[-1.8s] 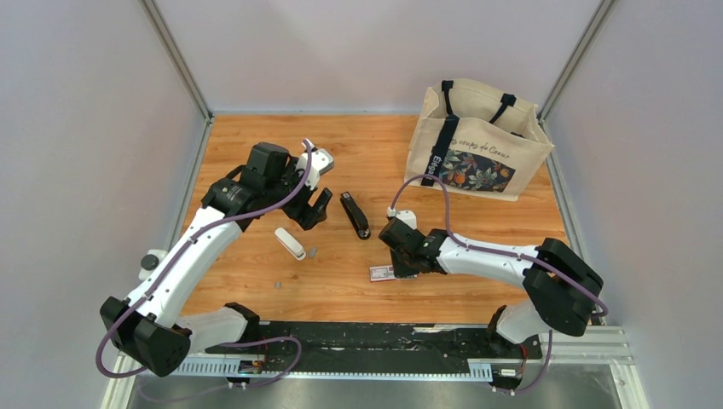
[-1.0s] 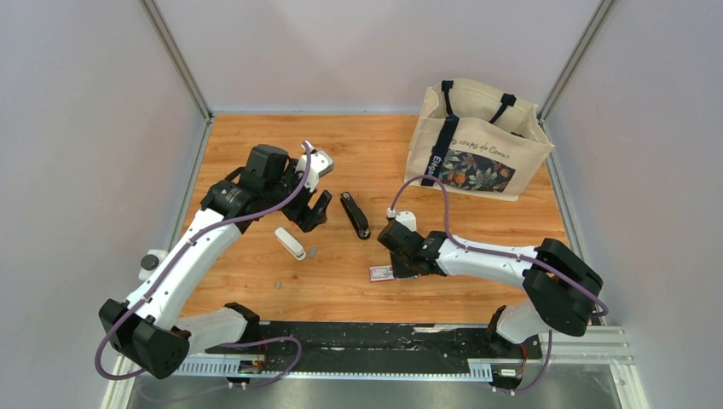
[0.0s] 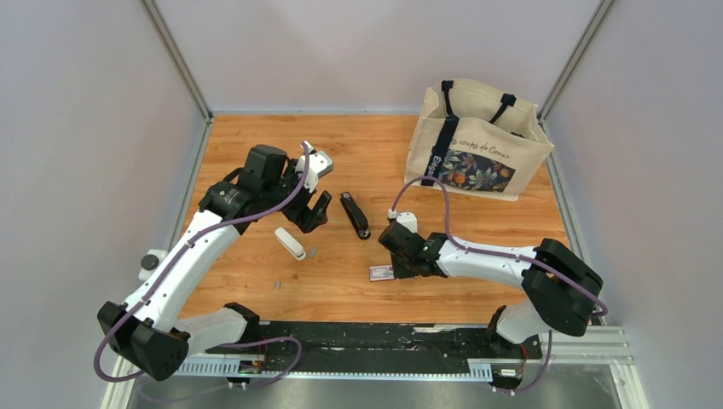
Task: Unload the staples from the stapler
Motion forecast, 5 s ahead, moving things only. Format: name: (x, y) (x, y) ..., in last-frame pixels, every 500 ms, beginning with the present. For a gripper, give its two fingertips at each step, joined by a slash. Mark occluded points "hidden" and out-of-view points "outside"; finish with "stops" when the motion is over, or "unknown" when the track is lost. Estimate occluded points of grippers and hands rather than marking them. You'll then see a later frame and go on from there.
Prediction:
robot's right gripper: (397, 271)/(400, 271) (393, 272)/(403, 270) (386, 262)/(396, 260) (396, 252)/(398, 251) (396, 252)/(398, 251) (400, 260)/(401, 259) (401, 260)/(402, 260) (398, 254)/(399, 254) (400, 262)/(401, 262) (399, 259)/(401, 258) (393, 261)/(397, 260)

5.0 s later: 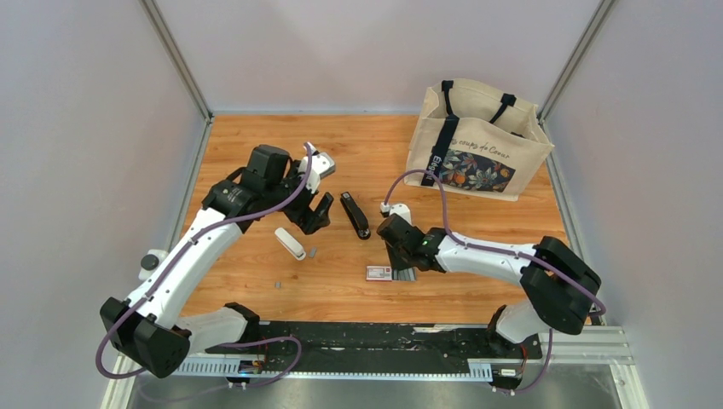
robot's left gripper: (311, 200)/(329, 221) (332, 236)/(341, 261) (350, 250)/(354, 273) (354, 253)/(357, 276) (356, 254)/(359, 277) (357, 255)/(360, 277) (357, 255)/(360, 277) (357, 254)/(360, 277) (358, 254)/(360, 276) (339, 226)/(346, 251) (316, 224)/(327, 247)
robot's right gripper: (393, 261)/(396, 260) (419, 256)/(424, 256) (416, 268)/(419, 268) (413, 272)/(415, 273) (410, 270)/(412, 271) (409, 270)/(410, 270) (405, 271)/(407, 272) (403, 272)/(404, 272) (405, 272)/(405, 272) (408, 267)/(414, 268) (407, 249)/(413, 250)

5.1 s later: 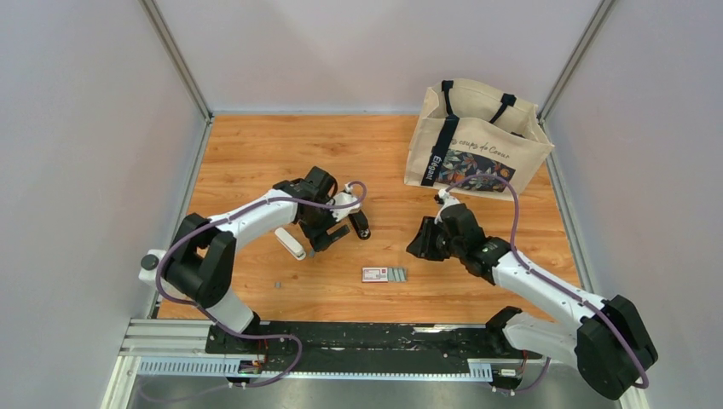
robot's left gripper: (312, 226)/(325, 248) (269, 182)/(292, 198) (257, 189)/(280, 201) (255, 193)/(277, 203) (254, 195)/(276, 204) (254, 195)/(276, 205) (255, 196)/(276, 206) (255, 197)/(277, 207) (255, 199)/(277, 209) (257, 206)/(278, 216) (260, 212)/(281, 224)
robot's right gripper: (407, 249)/(414, 250) (344, 249)/(353, 233) (329, 257)/(326, 235) (317, 254)/(313, 234) (314, 254)/(310, 240) (315, 256)/(313, 247) (312, 257)/(310, 248) (312, 258)/(311, 253) (319, 258)/(319, 255) (347, 247)/(349, 246) (389, 260)/(392, 260)

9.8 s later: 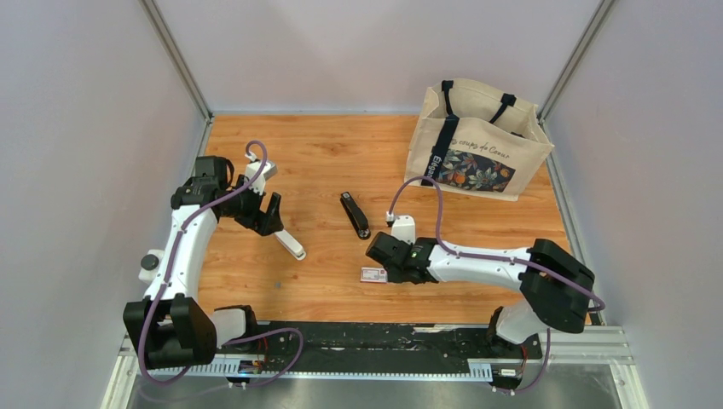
small white and red staple box with sliding tray: (383, 275) (383, 275) (383, 275) (379, 276) (376, 276) (372, 276) (371, 276) (369, 276) (366, 276) stops
small grey staple strip: hidden (394, 276) (394, 276) (391, 276) (388, 276) (383, 276) (382, 276) (379, 276) hidden hidden hidden
robot's left gripper: (262, 214)/(283, 227) (283, 223)/(300, 241) (316, 237)/(324, 257) (336, 251)/(340, 272) (342, 256)/(345, 277) (345, 259)/(347, 279) stops
robot's right gripper: (394, 272)/(401, 272) (412, 270)/(416, 270) (409, 276)/(411, 276) (403, 274)/(405, 274) (398, 274)/(401, 275) (395, 274)/(398, 275) (390, 274)/(392, 274) (388, 274)/(390, 275) (383, 275)/(384, 275) (374, 274)/(376, 275) (374, 277)/(377, 278)

